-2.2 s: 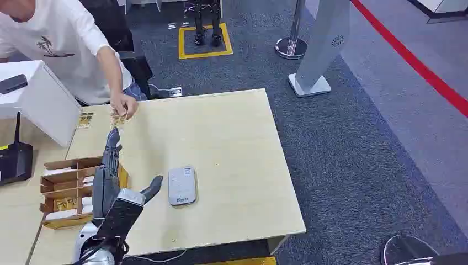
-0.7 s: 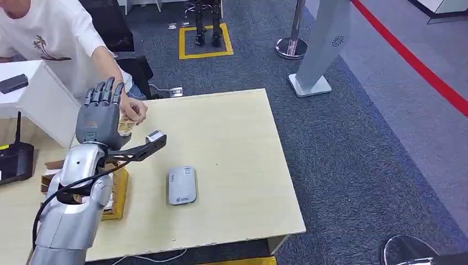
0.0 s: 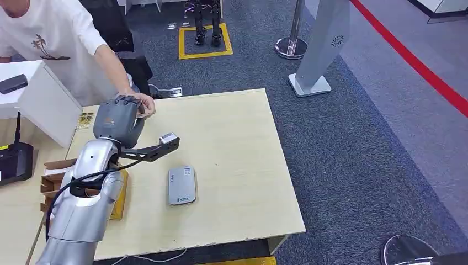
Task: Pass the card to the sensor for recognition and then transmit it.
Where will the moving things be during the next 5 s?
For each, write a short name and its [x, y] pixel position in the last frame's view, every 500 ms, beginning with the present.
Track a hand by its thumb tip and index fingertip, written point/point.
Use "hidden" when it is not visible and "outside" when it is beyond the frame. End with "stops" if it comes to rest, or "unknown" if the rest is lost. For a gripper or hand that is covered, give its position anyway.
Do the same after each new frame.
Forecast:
robot hand: [141, 119]/[140, 103] [142, 117]/[141, 105] [153, 139]/[152, 128] [164, 161]/[162, 151] [172, 175]/[169, 166] [178, 186]/[176, 177] [182, 192]/[179, 184] [167, 176]/[165, 168] [142, 150]/[139, 141] [110, 124]/[106, 115] [93, 115]/[90, 106]
human hand on the right: [135, 111]/[140, 117] [137, 112]/[143, 119] [117, 111]/[119, 122] [97, 110]/[95, 124] [86, 111]/[81, 126] [85, 113]/[81, 126] [84, 114]/[82, 127] [85, 114]/[82, 127] [89, 112]/[92, 124] [93, 111]/[101, 121] [91, 112]/[95, 120]

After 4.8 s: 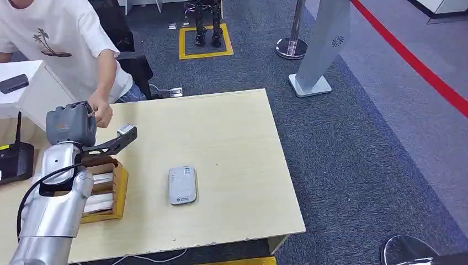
yellow patterned card: hidden hidden [89, 114] [81, 110] [86, 114] [88, 117] hidden hidden hidden [85, 123] [85, 123]
robot hand: [92, 116]/[89, 107] [94, 113]/[91, 104] [107, 118]/[88, 88] [140, 134]/[119, 85] [130, 172]/[123, 125] [132, 190]/[129, 144] [138, 198]/[134, 151] [141, 206]/[137, 159] [151, 204]/[130, 156] [146, 220]/[131, 173] [130, 226]/[123, 179]
human hand on the right: [90, 113]/[95, 121] [91, 111]/[96, 118] [93, 108]/[94, 115] [91, 107]/[94, 112] [96, 108]/[96, 113] [93, 108]/[94, 114] [87, 110]/[86, 120] [82, 113]/[76, 127] [82, 114]/[75, 128] [82, 111]/[77, 124] [82, 111]/[79, 124]

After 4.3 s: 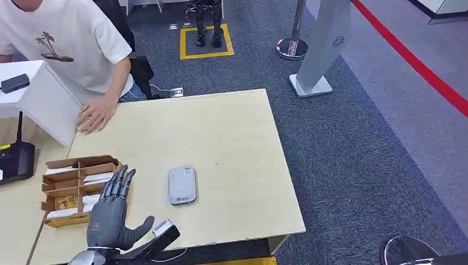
robot hand: [152, 217]/[135, 170] [136, 223]/[126, 177] [121, 229]/[118, 183] [108, 228]/[113, 183] [107, 198]/[118, 154] [105, 200]/[118, 152] [111, 210]/[120, 157] [141, 214]/[132, 162] [160, 219]/[143, 166] [149, 222]/[136, 170] [96, 209]/[101, 160]
human hand on the right: [82, 111]/[77, 124] [82, 111]/[78, 124] [82, 111]/[79, 124] [83, 111]/[81, 124] [84, 111]/[82, 123] [71, 134]/[78, 147] [60, 163]/[74, 176] [65, 187]/[79, 200] [74, 139]/[80, 150] [80, 95]/[80, 102] [78, 91]/[77, 96]

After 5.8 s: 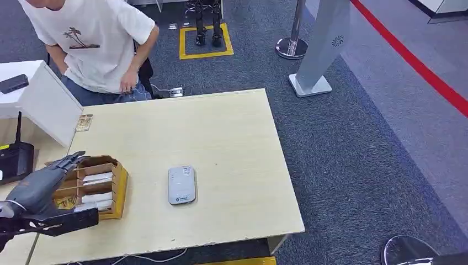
robot hand: [75, 209]/[88, 157] [22, 233]/[41, 178] [50, 242]/[56, 187] [94, 249]/[93, 196] [112, 236]/[110, 185] [106, 227]/[108, 178] [96, 220]/[102, 172] [74, 223]/[86, 174] [55, 230]/[72, 180] [50, 232]/[64, 181] [77, 238]/[84, 185]
human hand on the right: [121, 87]/[125, 92] [118, 79]/[121, 84] [112, 87]/[117, 94] [111, 88]/[116, 94] [113, 74]/[117, 79] [100, 72]/[101, 78] [82, 74]/[81, 81] [72, 74]/[70, 80] [64, 73]/[63, 80] [68, 76]/[67, 84] [69, 77]/[68, 85]
human hand on the left: [67, 70]/[64, 75] [67, 72]/[64, 78] [65, 69]/[62, 74] [57, 65]/[62, 75] [73, 68]/[75, 76] [79, 73]/[82, 81] [73, 75]/[76, 83] [68, 75]/[72, 83] [64, 74]/[67, 83] stops

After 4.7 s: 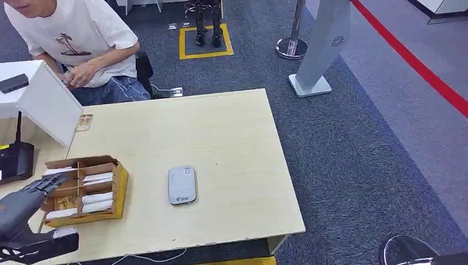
robot hand: [56, 232]/[66, 178] [91, 242]/[96, 190] [96, 250]/[102, 199] [96, 250]/[101, 199] [88, 245]/[94, 194] [86, 244]/[92, 193] [86, 244]/[93, 193] [88, 245]/[94, 194] [89, 238]/[94, 206] [89, 232]/[94, 216] [88, 230]/[92, 216]
human hand on the left: [66, 77]/[69, 86] [66, 78]/[69, 86] [64, 75]/[67, 84] [67, 78]/[69, 86] [62, 77]/[67, 86] [67, 79]/[69, 86] [42, 51]/[53, 62] [45, 2]/[53, 0] stops

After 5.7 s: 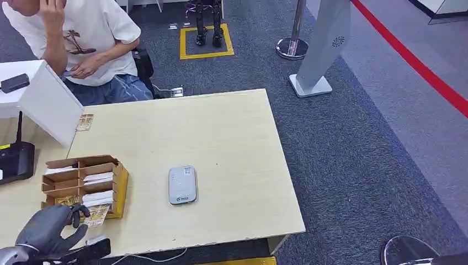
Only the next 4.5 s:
robot hand: [86, 226]/[88, 215] [102, 225]/[94, 177] [109, 209]/[97, 174] [111, 223]/[102, 178] [115, 230]/[113, 183] [120, 227]/[119, 180] [123, 221]/[121, 175] [123, 221]/[121, 174] [120, 226]/[120, 179] [90, 225]/[93, 177]
human hand on the right: [72, 70]/[69, 75] [71, 70]/[69, 76] [82, 67]/[81, 72] [98, 108]/[102, 118] [114, 203]/[118, 216] [110, 209]/[109, 217] [117, 189]/[118, 198] [100, 118]/[101, 121] [37, 20]/[30, 7] outside
human hand on the left: [47, 1]/[55, 0] [42, 1]/[50, 0] [75, 62]/[80, 70] [75, 80]/[82, 88] outside outside outside outside outside outside

